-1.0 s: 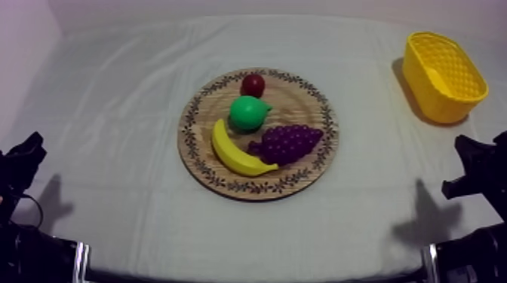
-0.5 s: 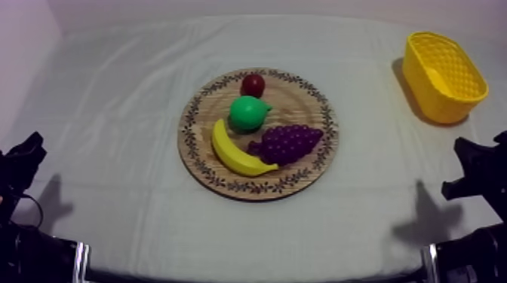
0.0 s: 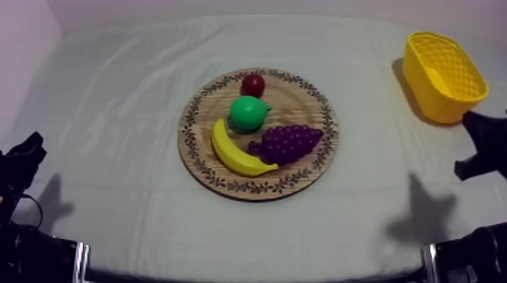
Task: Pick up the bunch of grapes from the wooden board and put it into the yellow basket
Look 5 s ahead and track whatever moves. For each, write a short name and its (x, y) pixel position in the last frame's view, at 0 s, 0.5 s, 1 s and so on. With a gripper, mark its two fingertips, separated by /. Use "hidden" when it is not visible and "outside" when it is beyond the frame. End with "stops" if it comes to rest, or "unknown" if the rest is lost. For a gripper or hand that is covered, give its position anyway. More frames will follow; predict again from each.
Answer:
purple bunch of grapes: (287, 145) (287, 145) (287, 145) (287, 145) (287, 145) (287, 145) (290, 139) (306, 109) (336, 82) (385, 61) (434, 39)
robot's right gripper: (474, 126)/(475, 126) (469, 50)/(469, 50) (396, 47)/(396, 47) (357, 105)/(361, 63) (326, 135)/(326, 87) (303, 152)/(304, 109) (299, 161)/(300, 122) (309, 144)/(310, 115) (354, 72)/(366, 44) (409, 15)/(434, 4) (445, 30)/(471, 30)

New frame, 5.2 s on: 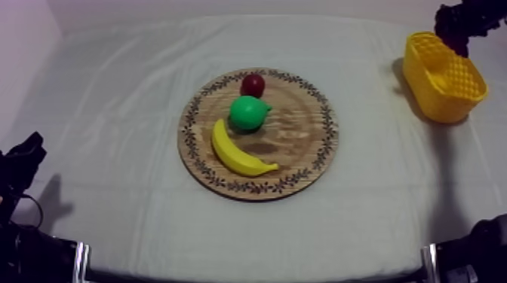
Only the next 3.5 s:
purple bunch of grapes: (453, 31) (432, 70) (434, 84) (441, 92) stops
robot's right gripper: (445, 37)/(471, 38) (443, 43)/(479, 46) (466, 26)/(495, 29) (483, 40)/(494, 40) (487, 103)/(489, 102) (468, 153)/(468, 153) (469, 146)/(469, 146) unknown

